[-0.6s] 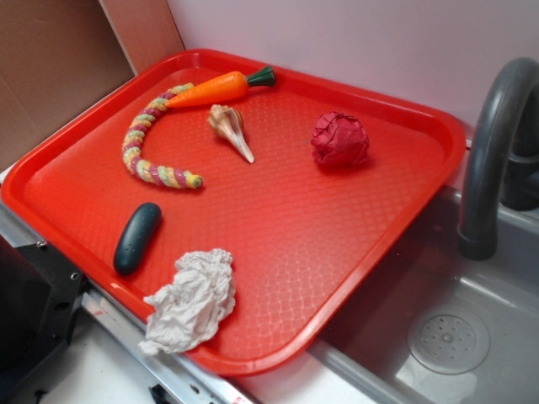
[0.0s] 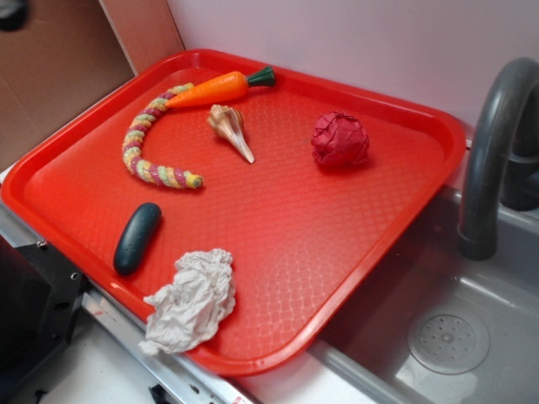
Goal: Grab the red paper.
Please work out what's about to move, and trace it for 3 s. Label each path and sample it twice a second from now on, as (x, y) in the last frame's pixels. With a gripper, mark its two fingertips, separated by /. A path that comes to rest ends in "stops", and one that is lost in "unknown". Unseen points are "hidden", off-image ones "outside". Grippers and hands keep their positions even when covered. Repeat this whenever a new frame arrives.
crumpled red paper ball: (339, 139) (339, 139) (339, 139) (339, 139) (302, 107) (254, 66) (226, 42)
robot's right gripper: outside/(18, 24) (173, 47)/(220, 70) (276, 95)/(325, 124) (300, 132)/(345, 162) (322, 146)/(362, 168) (288, 129)/(324, 147) (172, 31)/(211, 53)

